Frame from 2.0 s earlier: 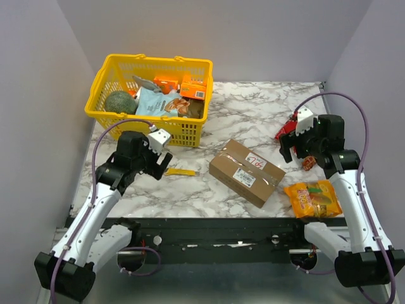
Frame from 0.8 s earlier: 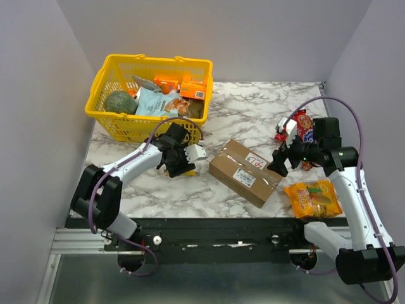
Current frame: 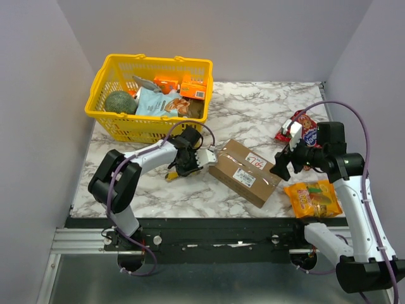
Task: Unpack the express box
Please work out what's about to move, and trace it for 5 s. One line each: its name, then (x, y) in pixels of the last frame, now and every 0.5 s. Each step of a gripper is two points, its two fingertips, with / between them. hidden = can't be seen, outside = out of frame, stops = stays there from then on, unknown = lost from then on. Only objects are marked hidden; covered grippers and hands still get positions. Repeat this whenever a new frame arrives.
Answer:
yellow utility knife: (182, 173) (206, 116) (228, 105) (237, 110) (238, 106) (245, 109) (262, 110) (266, 106) (266, 104) (269, 102) (263, 108)
robot's left gripper: (186, 172)/(187, 175) (207, 115)/(210, 119) (230, 99)/(232, 103) (239, 104)/(241, 108) (239, 100)/(241, 105) (214, 107)/(226, 125) (218, 106)/(229, 118) (248, 104)/(255, 113) (262, 96)/(267, 101) (262, 93)/(268, 99) (257, 96)/(264, 102)
robot's right gripper: (270, 169)/(283, 153) (258, 141)/(266, 124) (241, 128)/(242, 108) (229, 123)/(229, 104) (226, 119)/(225, 114) (240, 114)/(244, 110) (260, 118)/(265, 114) (261, 114)/(266, 111) (259, 113)/(265, 110) (261, 113)/(266, 110) (256, 117)/(261, 115)

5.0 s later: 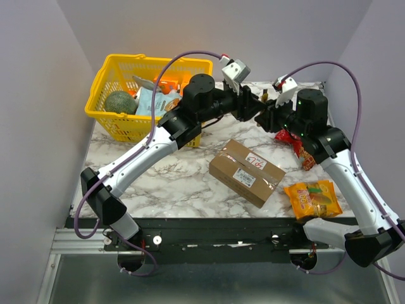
yellow utility knife: (263, 108) (259, 110) (261, 109) (259, 110) (261, 111) (242, 120) (242, 120) (249, 127) (254, 130) (260, 132) (261, 134)
robot's left gripper: (257, 96)/(264, 102) (242, 101)/(250, 108) (258, 98)/(264, 105) (262, 94)/(266, 99) (265, 98)/(266, 98) (246, 104)/(246, 105) (247, 107)/(247, 107) (208, 97)/(213, 114) (240, 114)/(240, 131) (248, 118)/(247, 129) (255, 125)/(255, 128)
robot's right gripper: (256, 117)/(261, 115) (252, 120)/(257, 117) (254, 119)/(258, 116) (252, 120)/(257, 117) (251, 122)/(259, 116) (240, 147)/(244, 130) (237, 135)/(237, 134) (251, 139)/(251, 139) (260, 138)/(260, 138) (263, 139)/(263, 139) (262, 140)/(262, 140)

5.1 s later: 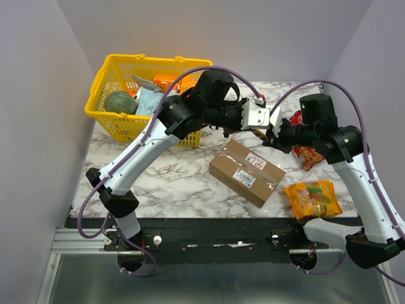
yellow utility knife: (261, 134) (255, 139) (244, 124) (240, 114) (232, 116) (231, 115) (232, 116) (232, 118) (240, 126) (245, 132) (246, 137)
robot's left gripper: (255, 127)/(255, 128) (249, 135)/(249, 135) (230, 116)/(230, 116) (229, 108)/(229, 108) (218, 111)/(218, 111) (217, 108)/(217, 108) (217, 109)/(217, 109) (216, 109)/(217, 113) (222, 125)/(223, 138) (226, 127)/(226, 141) (232, 133)/(232, 140)
robot's right gripper: (263, 141)/(263, 141) (261, 146)/(262, 141) (248, 150)/(253, 132) (243, 149)/(246, 136) (243, 141)/(246, 129) (241, 137)/(243, 127) (240, 132)/(242, 121) (240, 127)/(240, 127) (253, 130)/(253, 130) (258, 138)/(258, 138) (257, 140)/(257, 140)

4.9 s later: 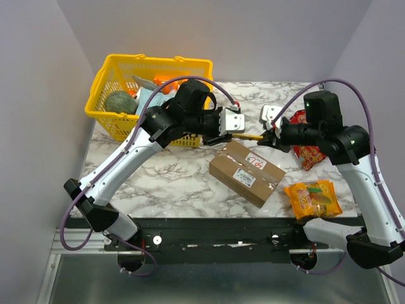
yellow utility knife: (247, 136) (245, 140) (245, 139) (252, 132) (254, 129) (254, 126) (255, 127) (255, 127) (259, 129) (266, 134) (272, 137)
robot's left gripper: (231, 131)/(231, 140) (233, 140)/(233, 140) (228, 145)/(228, 145) (239, 140)/(239, 140) (242, 135)/(242, 135) (242, 133)/(242, 133) (244, 138)/(244, 138) (245, 139)/(245, 139) (242, 138)/(242, 139) (233, 129)/(234, 136) (207, 144)/(210, 151)
robot's right gripper: (258, 140)/(258, 140) (255, 142)/(255, 142) (249, 149)/(252, 132) (246, 148)/(247, 132) (247, 139)/(248, 129) (246, 131)/(246, 130) (246, 134)/(247, 132) (245, 135)/(246, 131) (245, 135)/(245, 134) (251, 131)/(252, 130) (266, 138)/(267, 137)

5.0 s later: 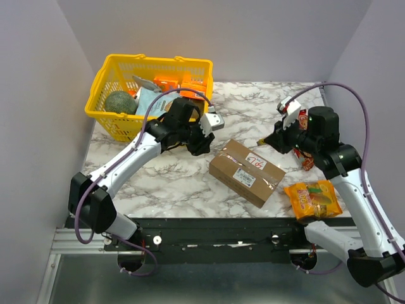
yellow utility knife: (272, 137) (262, 125) (250, 126) (239, 133) hidden hidden hidden hidden hidden hidden hidden
robot's left gripper: (207, 144)/(210, 151) (208, 160)/(208, 174) (215, 156)/(216, 168) (218, 165)/(216, 177) stops
robot's right gripper: (266, 138)/(267, 137) (256, 118)/(257, 117) (242, 127)/(243, 126) (234, 135)/(235, 134) (225, 137)/(226, 136) (224, 140)/(225, 139) (226, 142)/(227, 141) stops

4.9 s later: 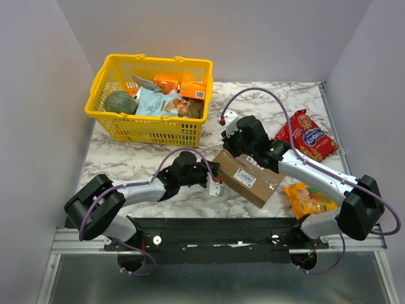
taped brown cardboard box: (247, 174) (251, 178) (252, 179) (253, 179) (257, 180) (259, 179) (255, 176) (253, 174) stops
robot's left gripper: (219, 165)/(218, 174) (221, 167)/(220, 175) (226, 161)/(226, 172) (242, 178)/(240, 187) (245, 180)/(243, 187) (245, 178)/(244, 185) (239, 175)/(239, 181) (238, 175)/(237, 180) stops
robot's right gripper: (224, 145)/(225, 144) (228, 148)/(229, 147) (229, 149)/(230, 148) (229, 150)/(230, 149) (233, 153)/(234, 152) (239, 156)/(240, 155) (242, 156)/(243, 155) (247, 159)/(248, 158) (254, 163)/(254, 161) (259, 166)/(260, 165) (266, 173)/(267, 172)

